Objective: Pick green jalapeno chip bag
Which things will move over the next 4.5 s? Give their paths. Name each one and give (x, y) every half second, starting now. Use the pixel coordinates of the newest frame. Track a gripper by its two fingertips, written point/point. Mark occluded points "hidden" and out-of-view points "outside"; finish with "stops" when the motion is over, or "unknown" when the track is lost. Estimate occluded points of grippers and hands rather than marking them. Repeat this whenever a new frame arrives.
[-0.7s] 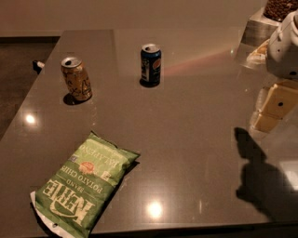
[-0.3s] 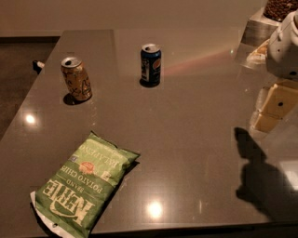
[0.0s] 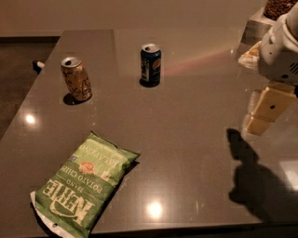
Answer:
green jalapeno chip bag: (83, 184) (83, 184) (83, 184) (83, 184) (83, 184) (83, 184) (83, 184) (83, 184) (88, 174) (97, 152)
robot gripper: (248, 139)/(239, 62) (219, 147)/(207, 71) (195, 156)/(179, 83) (172, 165)/(153, 97) (155, 175)/(135, 110) (146, 184)/(125, 118) (135, 186)/(116, 127) (122, 186)/(107, 136) (116, 170)/(107, 139) (118, 144)/(114, 129)

